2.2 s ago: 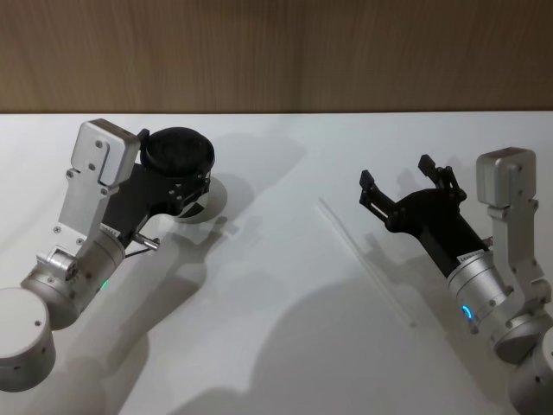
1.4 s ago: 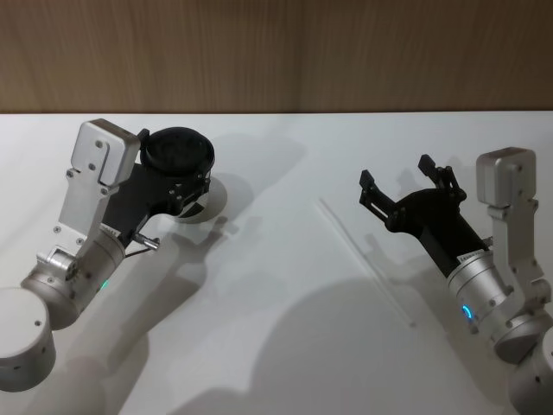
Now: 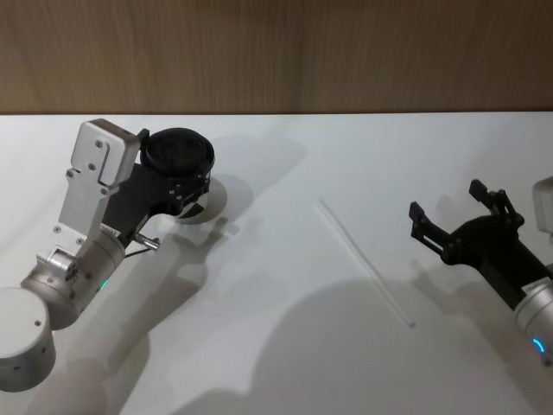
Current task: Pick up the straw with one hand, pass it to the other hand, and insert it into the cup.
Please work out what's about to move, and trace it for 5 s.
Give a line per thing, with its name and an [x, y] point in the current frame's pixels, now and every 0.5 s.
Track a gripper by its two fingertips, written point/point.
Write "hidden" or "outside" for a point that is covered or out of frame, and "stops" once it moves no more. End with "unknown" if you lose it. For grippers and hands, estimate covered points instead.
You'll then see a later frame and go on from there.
robot's right gripper: [415, 207]/[474, 185] [409, 234]/[465, 207] [392, 254]/[445, 224] [375, 277]/[424, 241] [367, 285]/[414, 248] [363, 291]/[410, 257] [363, 294]/[409, 260] [365, 295]/[411, 262] [369, 295]/[408, 266] [379, 294]/[397, 280] [389, 295]/[392, 293]

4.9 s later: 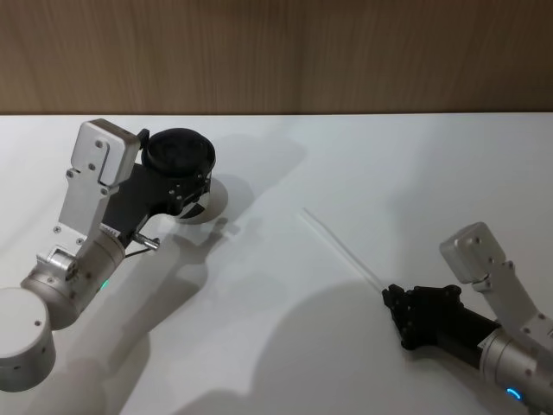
white straw: [357, 262] [363, 250] [371, 182] [372, 105] [343, 82] [311, 58] [283, 35] [271, 20] [269, 17] stops
robot's left gripper: [147, 133]/[204, 163] [147, 133]/[204, 163] [147, 133]/[204, 163] [147, 133]/[204, 163] [147, 133]/[204, 163] [147, 133]/[204, 163] [147, 133]/[204, 163] [152, 122]/[210, 154] [171, 66]/[232, 103] [180, 11]/[244, 46] outside
robot's right gripper: [388, 295]/[392, 292] [393, 283]/[395, 282] [398, 220]/[400, 219] [400, 149]/[402, 148] [376, 123]/[378, 121] [332, 102]/[334, 100] [309, 66]/[310, 64] [295, 52]/[296, 51] [291, 49]/[292, 47] stops

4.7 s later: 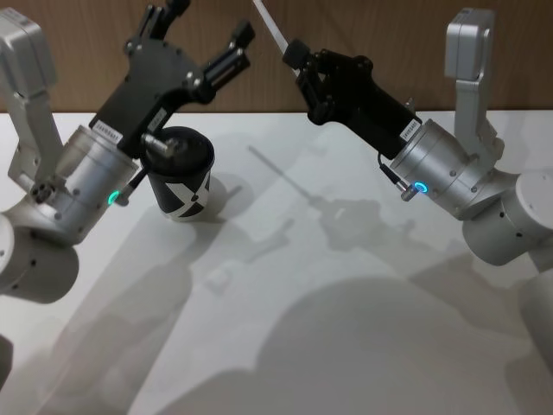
white straw: [268, 16] [268, 16] [268, 16] [268, 16] [268, 16] [268, 16] [268, 16] [268, 16] [267, 15] [259, 10] [236, 7]
robot's left gripper: outside/[247, 20] outside outside outside outside outside outside outside outside outside outside
robot's right gripper: [289, 47]/[291, 46] [289, 47]/[291, 45] [289, 47]/[291, 45] [289, 47]/[291, 45] [289, 47]/[291, 45] [289, 47]/[291, 45] [289, 47]/[291, 45] [289, 47]/[291, 45] [289, 47]/[291, 45] [276, 51]/[296, 35] [266, 59]/[305, 28]

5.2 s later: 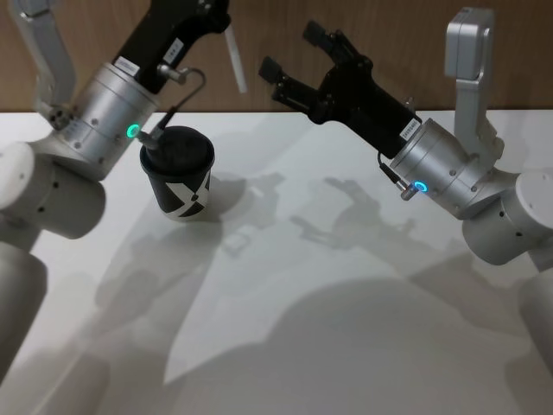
white straw: [224, 6] [199, 6] [188, 22] [186, 40] [181, 45] [183, 41] [192, 43] [195, 49] [191, 50] [188, 51] [188, 53]
robot's left gripper: outside outside outside outside [191, 2]/[193, 3] outside [206, 5]/[208, 6] [208, 11]/[210, 12] [206, 12]/[208, 13] [197, 13]/[199, 14] [199, 15]/[201, 15]

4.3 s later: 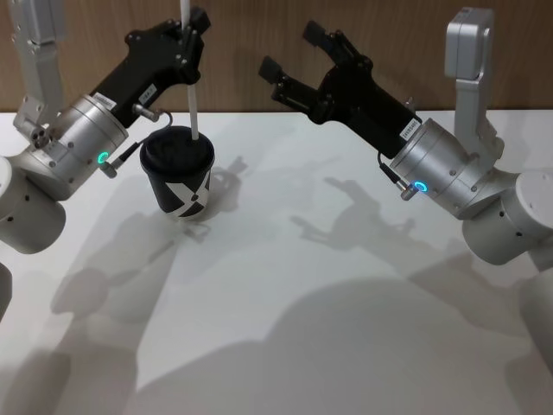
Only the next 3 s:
white straw: [188, 50] [188, 52] [188, 55] [188, 57] [189, 63] [190, 68] [199, 139]
robot's left gripper: [200, 12]/[202, 13] [198, 14]/[200, 15] [200, 16]/[202, 16] [199, 22]/[201, 23] [200, 30]/[202, 30] [201, 36]/[204, 37] [202, 33]/[224, 42]

